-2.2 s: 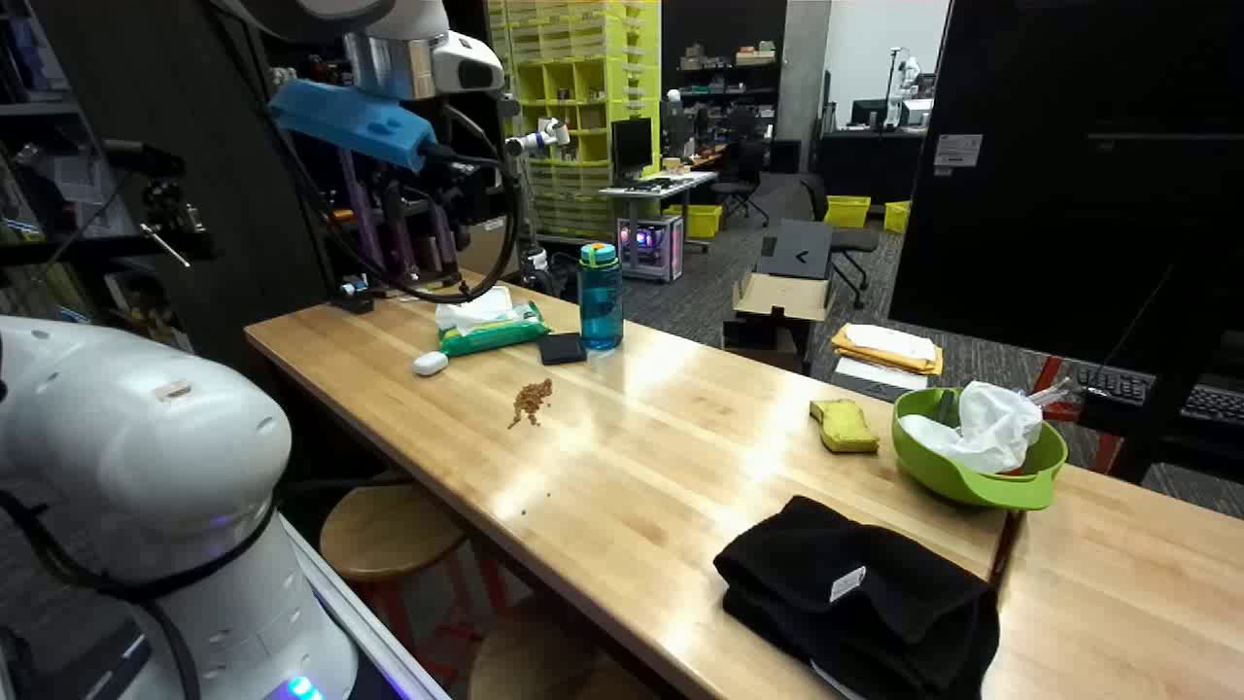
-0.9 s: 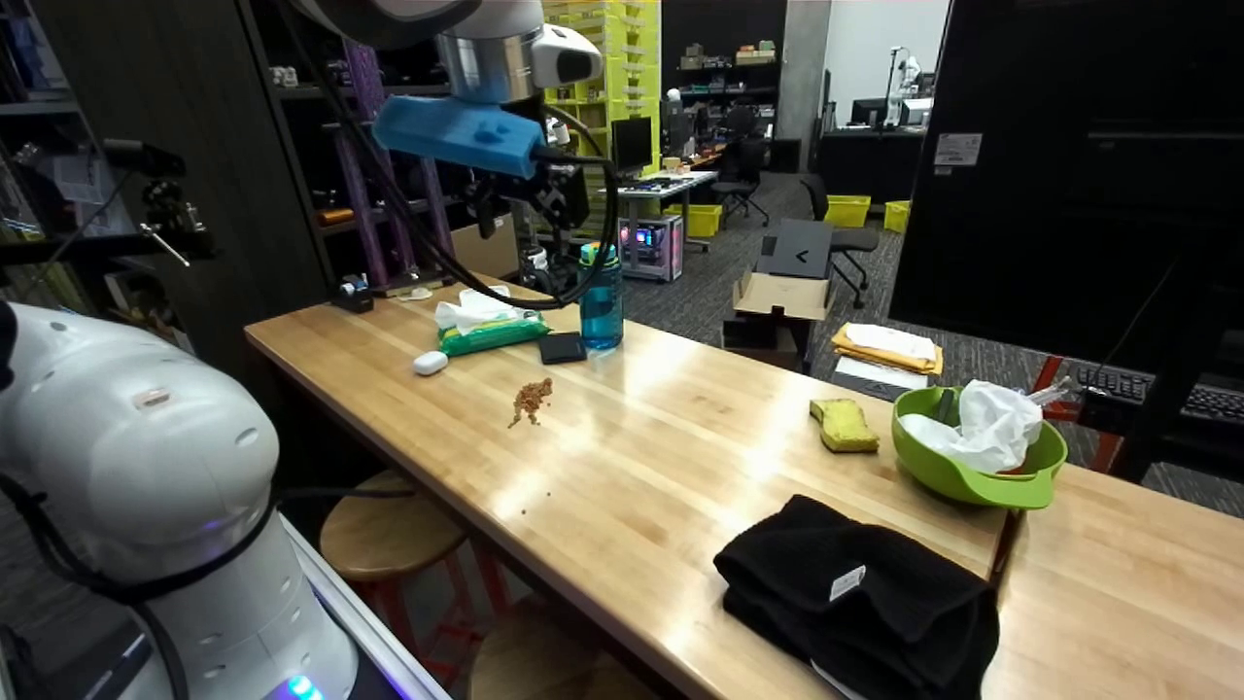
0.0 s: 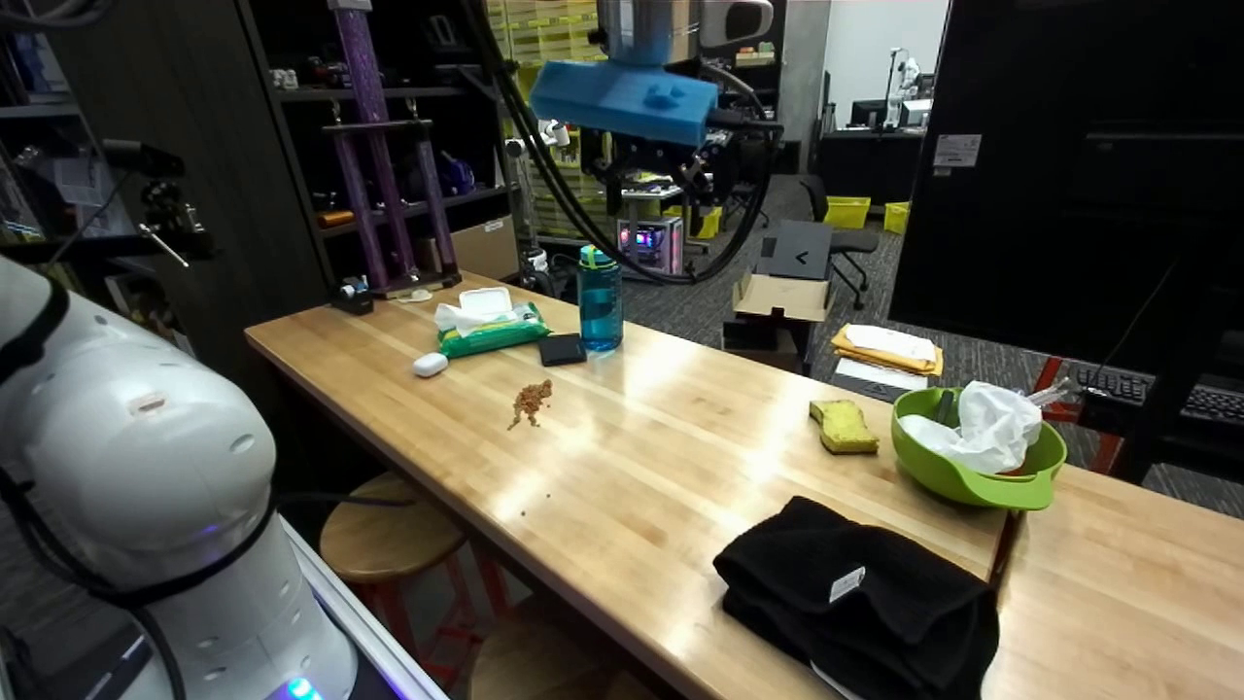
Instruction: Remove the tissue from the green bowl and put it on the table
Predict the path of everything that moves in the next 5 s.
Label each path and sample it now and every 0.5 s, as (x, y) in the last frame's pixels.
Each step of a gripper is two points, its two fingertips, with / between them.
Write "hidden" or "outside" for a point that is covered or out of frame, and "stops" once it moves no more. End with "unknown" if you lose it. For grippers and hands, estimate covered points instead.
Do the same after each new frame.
gripper: (696, 232)/(621, 214) (693, 231)/(618, 213) (696, 234)/(622, 216) (775, 219)/(691, 203) (887, 187)/(790, 174) (962, 224)/(869, 202) (1003, 276)/(913, 247) (1018, 293)/(932, 264) (1019, 318)/(938, 286) (1023, 350)/(944, 314) (1031, 387)/(952, 347)

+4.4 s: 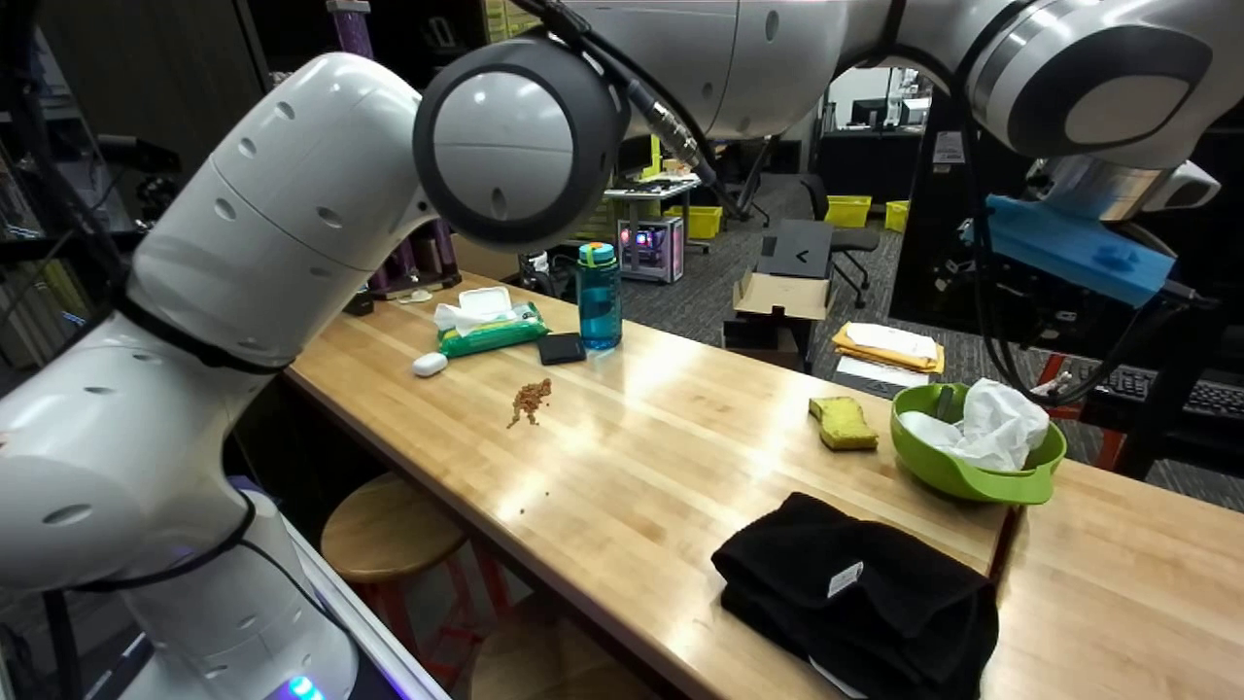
white tissue: (984, 428) (986, 428) (988, 428) (988, 429) (985, 432) (979, 433) (969, 430) (964, 420) (965, 400) (959, 368) (921, 320)
gripper: (1020, 345)/(941, 309) (1032, 380)/(952, 341) (1027, 406)/(949, 366) (1041, 432)/(960, 391) (1035, 453)/(957, 411) (1026, 452)/(954, 415) (1001, 440)/(974, 426) (990, 443)/(989, 443) (999, 382)/(998, 381) (980, 324)/(979, 324) (966, 259)/(965, 259)

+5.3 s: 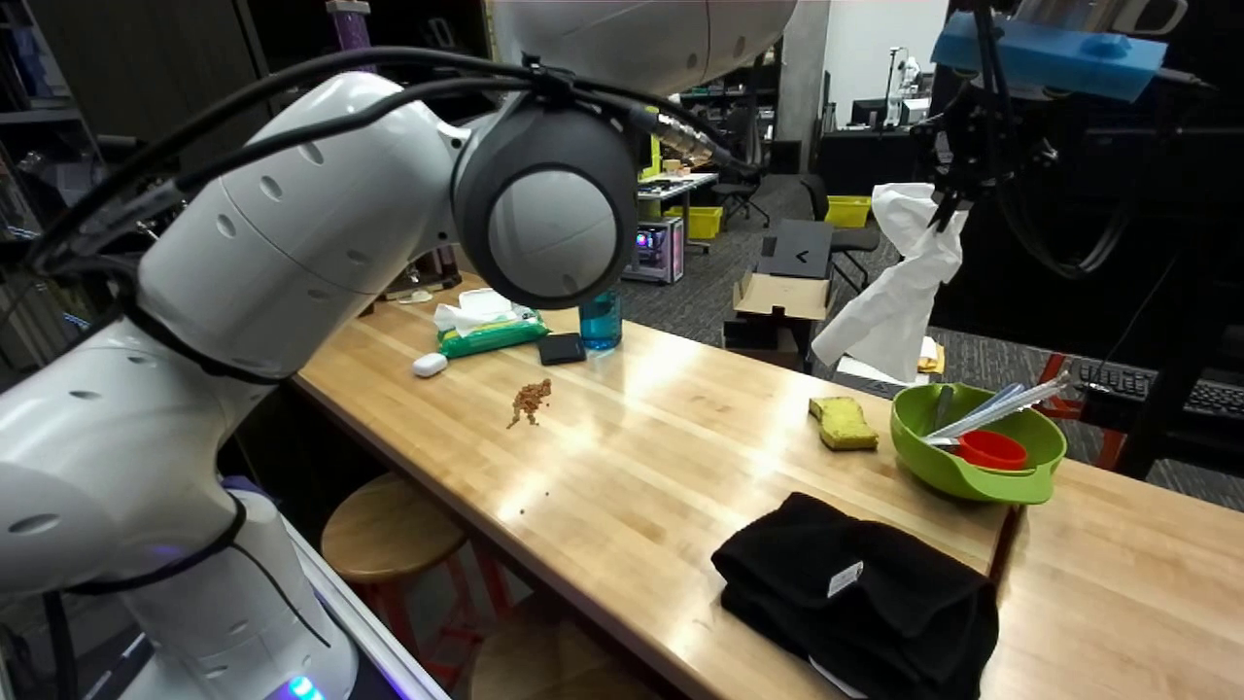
white tissue: (894, 288) (831, 266) (760, 254) (701, 230) (669, 198) (637, 166) (612, 143) (598, 134) (588, 131) (580, 128) (571, 130)
gripper: (939, 229)/(938, 229) (875, 203)/(874, 203) (803, 196)/(802, 196) (746, 176)/(746, 175) (710, 141)/(710, 140) (680, 102)/(680, 101) (652, 76)/(652, 75) (637, 67)/(636, 67) (624, 64)/(624, 64) (616, 62)/(615, 62) (614, 66)/(613, 66)

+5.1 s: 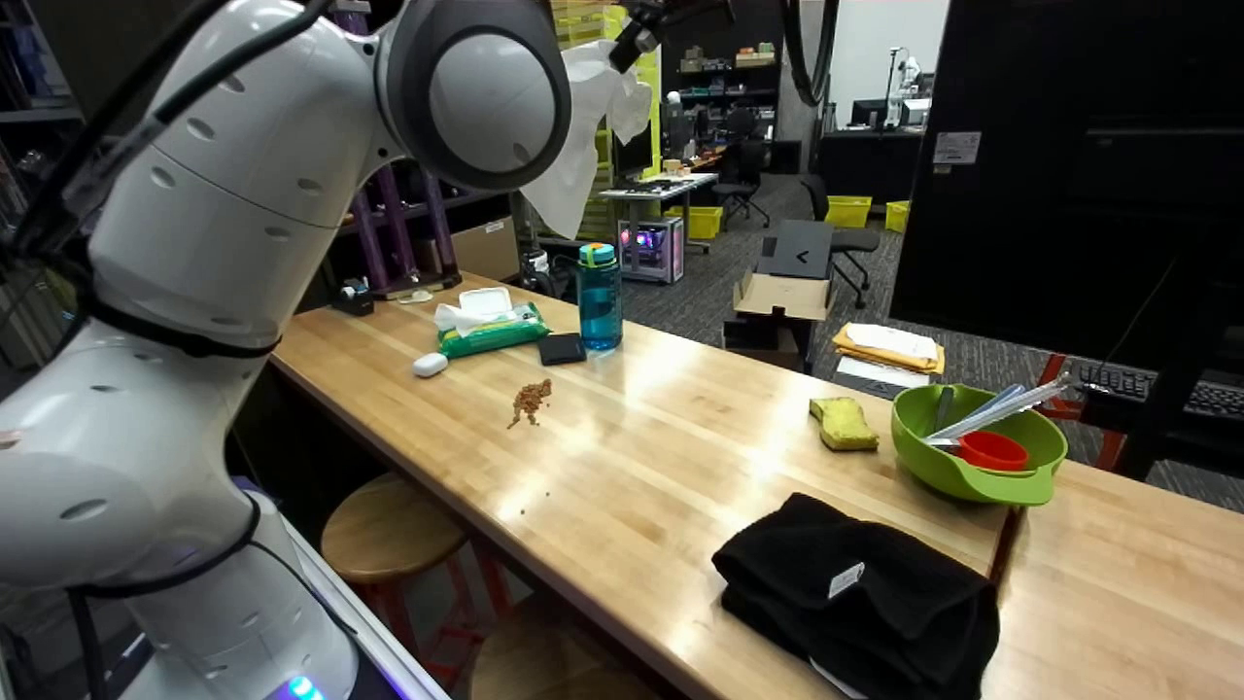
white tissue: (570, 130) (559, 143) (550, 152) (568, 166) (590, 187) (643, 248) (639, 311) (622, 374) (605, 437) (584, 495) (595, 514)
gripper: (613, 66)/(613, 66) (607, 79)/(606, 79) (600, 91)/(599, 91) (601, 95)/(600, 95) (629, 120)/(629, 120) (677, 188)/(677, 188) (669, 251)/(669, 251) (656, 312)/(655, 312) (625, 389)/(625, 388) (603, 467)/(603, 467) (635, 481)/(619, 476)

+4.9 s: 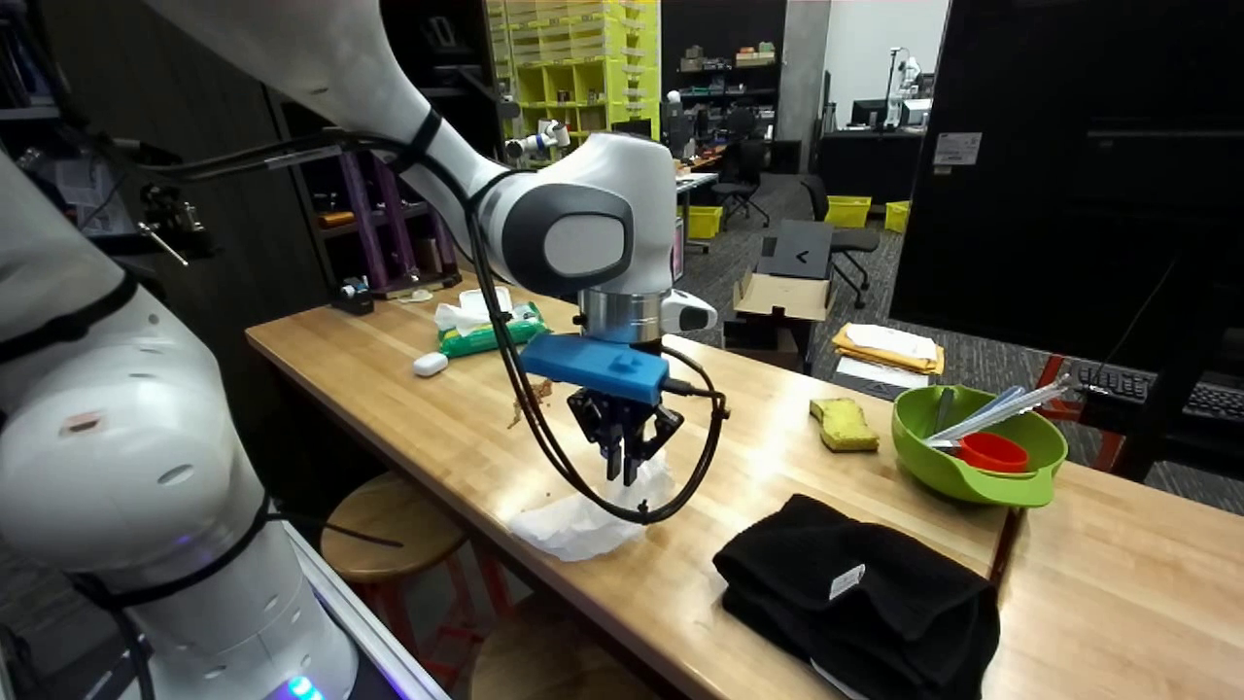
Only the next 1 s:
gripper: (629, 482)/(617, 478) (661, 470)/(613, 454) (674, 406)/(607, 383)

